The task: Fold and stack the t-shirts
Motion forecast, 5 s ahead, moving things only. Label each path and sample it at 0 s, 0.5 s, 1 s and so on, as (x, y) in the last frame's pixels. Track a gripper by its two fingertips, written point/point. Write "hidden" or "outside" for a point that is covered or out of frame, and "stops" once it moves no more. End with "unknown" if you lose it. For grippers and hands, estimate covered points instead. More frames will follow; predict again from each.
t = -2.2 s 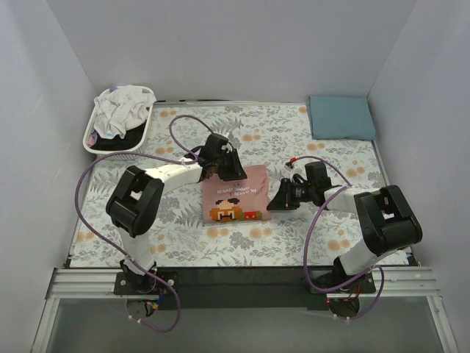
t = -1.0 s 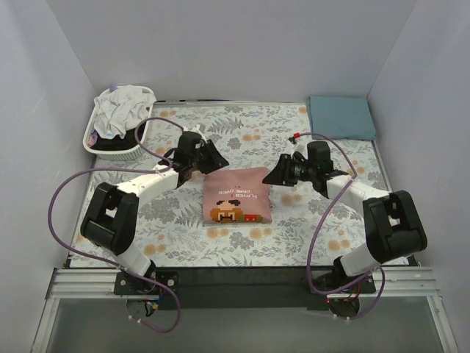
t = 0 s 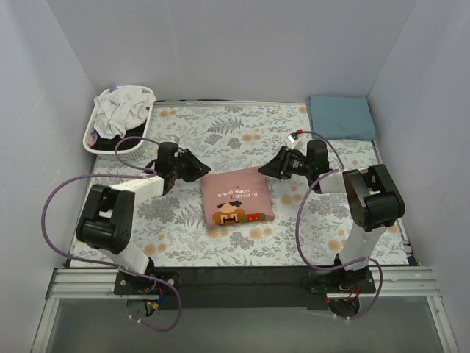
robot's left gripper: (209, 169)/(210, 166) (215, 215)/(215, 213) (202, 208)/(202, 203) (197, 213)/(198, 207) (207, 185)/(207, 182) (201, 179)/(201, 178) (211, 173)/(219, 162) (253, 219)/(265, 219) (257, 220)/(268, 221) (261, 221)/(261, 221) (260, 216)/(260, 216)
robot's right gripper: (259, 169)/(262, 172) (262, 214)/(265, 216) (245, 204)/(248, 204) (222, 218)/(225, 221) (224, 210)/(228, 210) (243, 210)/(249, 210) (271, 191)/(287, 191) (299, 198)/(322, 201) (300, 202)/(322, 206) (290, 202)/(310, 205) (276, 195)/(288, 203)

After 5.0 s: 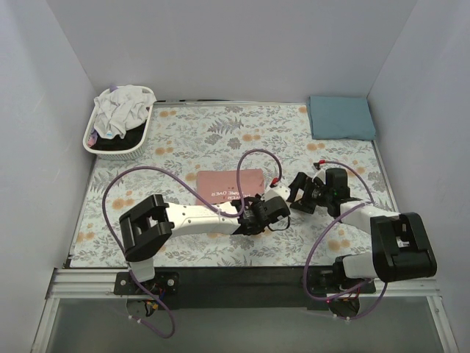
folded pink printed t-shirt: (231, 198) (232, 198) (233, 197) (238, 192) (265, 161) (297, 133) (309, 121) (325, 105) (337, 106) (337, 109) (338, 111)
robot's left gripper: (260, 217)/(260, 217) (260, 216)/(260, 216) (258, 217)/(264, 218) (228, 180)/(249, 173) (176, 172)/(193, 157) (175, 176)/(191, 162) (177, 180)/(192, 167) stops
robot's right gripper: (277, 196)/(290, 204) (252, 194)/(262, 203) (254, 204)/(254, 204) (259, 189)/(260, 189) (289, 146)/(289, 146) (320, 120)/(320, 120) (328, 108)/(329, 108) (346, 98)/(347, 98) (359, 99)/(360, 99) (359, 105)/(364, 105) (357, 102)/(375, 104)

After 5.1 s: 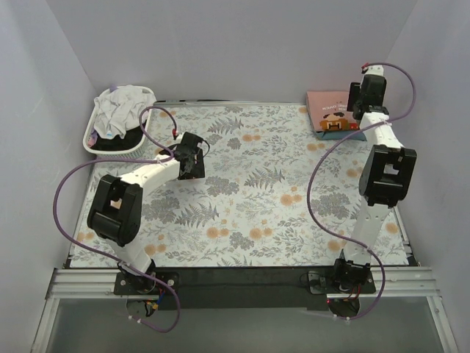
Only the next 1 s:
robot's left gripper: (179, 182)/(195, 169) (168, 157)/(182, 139) (139, 181)/(144, 160)
robot's right gripper: (357, 102)/(375, 104) (363, 111)/(394, 115) (355, 170)/(388, 173)

